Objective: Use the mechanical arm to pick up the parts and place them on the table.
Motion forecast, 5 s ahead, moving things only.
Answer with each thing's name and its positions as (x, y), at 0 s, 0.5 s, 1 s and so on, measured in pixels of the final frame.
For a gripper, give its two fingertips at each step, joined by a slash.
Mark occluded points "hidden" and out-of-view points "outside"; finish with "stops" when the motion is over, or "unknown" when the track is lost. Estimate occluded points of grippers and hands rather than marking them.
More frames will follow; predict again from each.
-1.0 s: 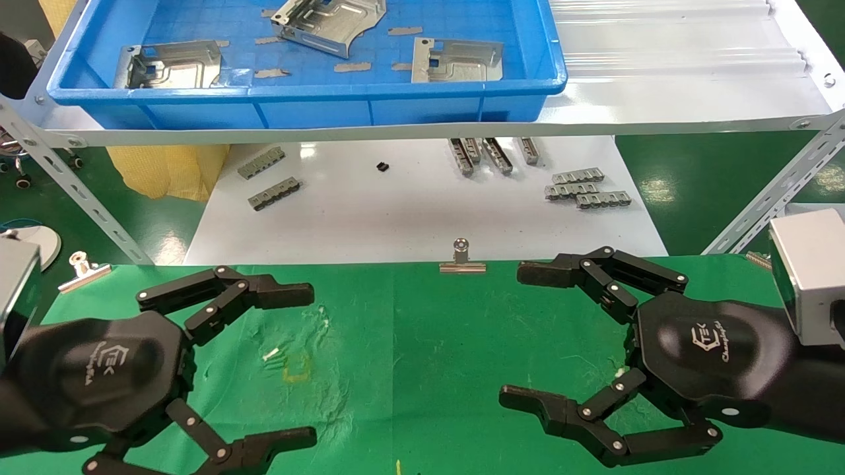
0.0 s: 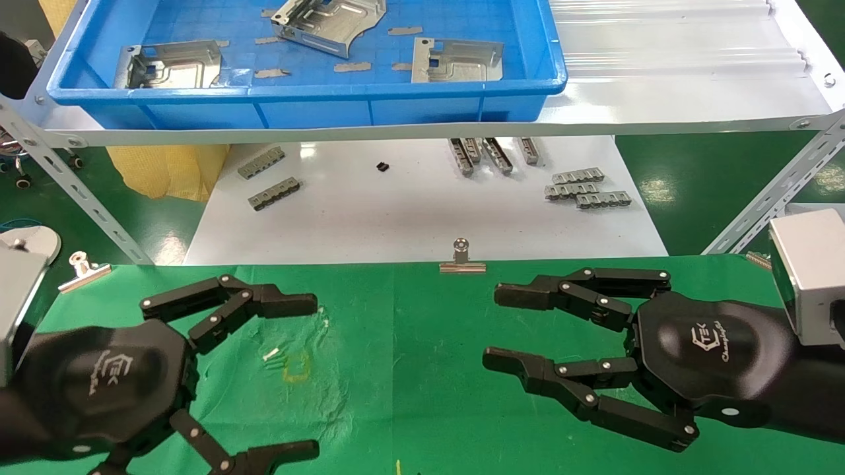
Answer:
stamped metal plate with curved cutout: (330, 18) (330, 18) (330, 18) (330, 18) (330, 18) (327, 17) hidden (340, 92) (304, 284) (304, 352) (308, 355)
robot's left gripper: (314, 379)/(309, 270) (335, 83)/(299, 26) outside (328, 15)/outside (324, 11)/outside outside outside (330, 46)/(325, 34) (317, 259)/(316, 249) (311, 317)/(311, 308) (311, 319)/(311, 307)
robot's right gripper: (536, 355)/(540, 299) (531, 335)/(533, 315) (531, 327)/(531, 322) (531, 331)/(532, 318) (533, 348)/(537, 304) (544, 371)/(549, 289) (550, 380)/(554, 284) stops

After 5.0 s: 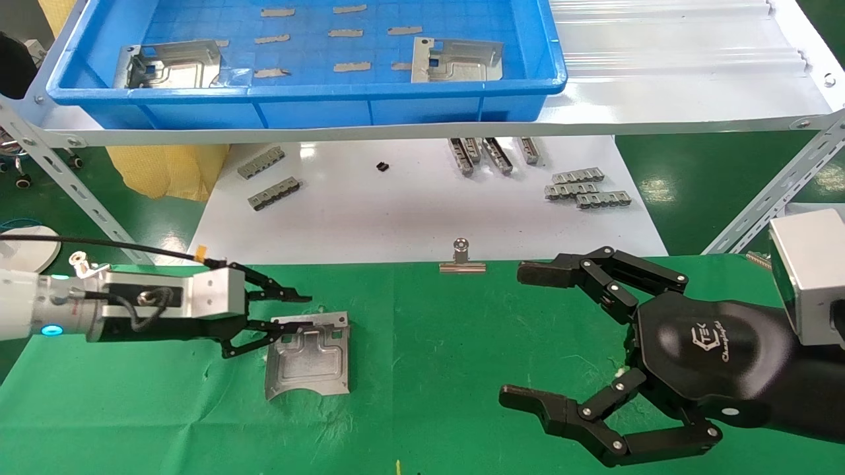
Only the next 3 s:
robot's left gripper: (311, 319)/(311, 307) (307, 317)/(302, 288) (307, 322)/(297, 272) (311, 315)/(297, 255) (312, 318)/(297, 249) (311, 354)/(301, 267) (310, 435)/(311, 313)

